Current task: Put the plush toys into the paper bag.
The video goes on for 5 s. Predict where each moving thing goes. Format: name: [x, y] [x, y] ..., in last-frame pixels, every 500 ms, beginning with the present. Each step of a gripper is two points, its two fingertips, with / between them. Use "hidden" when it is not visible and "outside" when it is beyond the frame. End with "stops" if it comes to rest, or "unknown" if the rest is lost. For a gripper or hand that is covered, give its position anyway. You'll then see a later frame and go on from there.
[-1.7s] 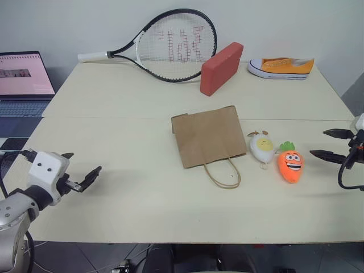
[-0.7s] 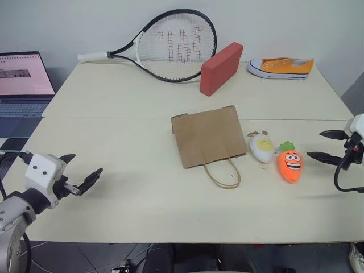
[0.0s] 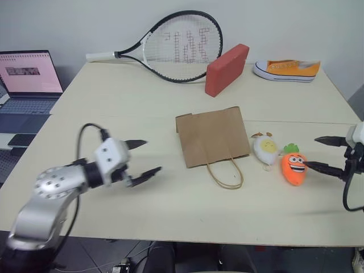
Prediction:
brown paper bag: [213, 137] [213, 137] [213, 137] [213, 137] [213, 134] [214, 133] [215, 132] [214, 130] stops
left gripper: [147, 142]/[162, 167] [199, 154]/[206, 181] [230, 162]/[233, 184] [233, 164]/[235, 172] [235, 150]/[237, 152] [238, 142]/[239, 144] [237, 129]/[239, 132] [235, 108]/[236, 111] [232, 87]/[234, 90] [233, 99]/[235, 101] [237, 113]/[238, 116]
right gripper: [314, 139]/[303, 163] [295, 163]/[283, 189] [281, 177]/[269, 202] [274, 174]/[262, 195] [251, 171]/[244, 181] [224, 155]/[217, 160] [213, 149]/[208, 152] [215, 150]/[209, 153] [216, 152]/[211, 154] [234, 150]/[224, 159] [263, 147]/[245, 165]

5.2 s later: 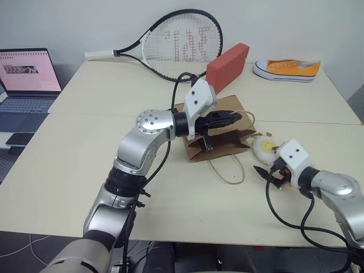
white egg plush toy: [266, 149] [264, 147] [265, 156] [233, 143] [228, 137] [226, 138] [223, 139] [221, 138] stops
orange carrot plush toy: [293, 165] [293, 165] [293, 165] [293, 165] [293, 165] [293, 165] [293, 165] [293, 165] [290, 164] [254, 160] [220, 146]
left gripper: [240, 114]/[242, 117] [239, 115]/[241, 117] [238, 111]/[240, 113] [242, 109]/[244, 112] [244, 113]/[245, 115] [245, 115]/[247, 117] [246, 119]/[248, 121] [245, 120]/[247, 122] [242, 113]/[244, 115] [239, 108]/[241, 110] [242, 110]/[243, 113]
right gripper: [271, 148]/[253, 166] [268, 150]/[263, 156] [278, 158]/[272, 164] [243, 142]/[237, 148] [233, 133]/[227, 139] [234, 134]/[223, 143] [253, 143]/[239, 164] [302, 162]/[281, 173] [297, 169]/[291, 175] [260, 165]/[258, 171] [226, 147]/[221, 152]

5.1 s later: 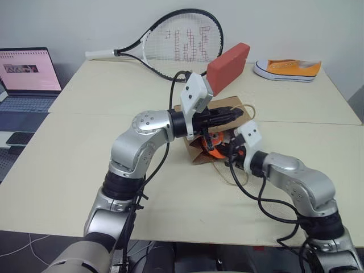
brown paper bag: [216, 129] [217, 127] [217, 129] [216, 129] [216, 129] [216, 129] [218, 130] [228, 132] [233, 137] stops
white egg plush toy: [220, 136] [220, 136] [220, 137] [219, 137] [219, 137] [219, 137] [221, 137] [231, 140] [234, 148] stops
orange carrot plush toy: [214, 143] [207, 135] [206, 137] [205, 138] [204, 138] [203, 138] [202, 136] [211, 140] [214, 146] hidden hidden
left gripper: [242, 111]/[243, 113] [246, 111]/[247, 114] [244, 110]/[245, 112] [241, 108]/[242, 110] [239, 106]/[241, 108] [237, 105]/[239, 107] [229, 100]/[230, 102] [233, 85]/[235, 88] [235, 81]/[238, 90] [223, 69]/[230, 93] [181, 93]/[191, 114]
right gripper: [220, 143]/[215, 147] [213, 133]/[209, 139] [228, 139]/[219, 152] [245, 149]/[233, 166] [257, 156]/[242, 171] [247, 161]/[239, 168] [248, 157]/[245, 160] [272, 136]/[268, 140] [277, 123]/[272, 127] [283, 104]/[274, 113] [306, 113]/[292, 138]

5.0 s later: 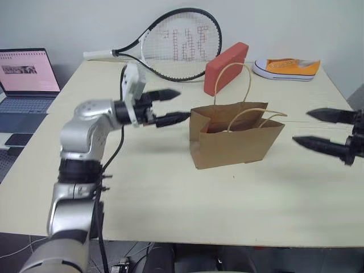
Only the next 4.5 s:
brown paper bag: [233, 136] [236, 136] [236, 136] [235, 136] [236, 138] [237, 138] [236, 139] [236, 142] [237, 150] [235, 151]
left gripper: [181, 93]/[191, 114] [185, 108]/[196, 125] [194, 106]/[203, 123] [203, 114]/[206, 130] [201, 116]/[204, 136] [207, 122]/[212, 142] [212, 125]/[218, 136] [213, 132]/[215, 134] [214, 135]/[216, 137] [207, 129]/[210, 144]
right gripper: [306, 113]/[292, 138] [270, 132]/[260, 164] [261, 137]/[252, 171] [262, 139]/[254, 173] [262, 139]/[254, 173] [264, 138]/[254, 172] [263, 138]/[253, 172] [260, 139]/[250, 174] [279, 147]/[268, 182] [277, 149]/[266, 185]

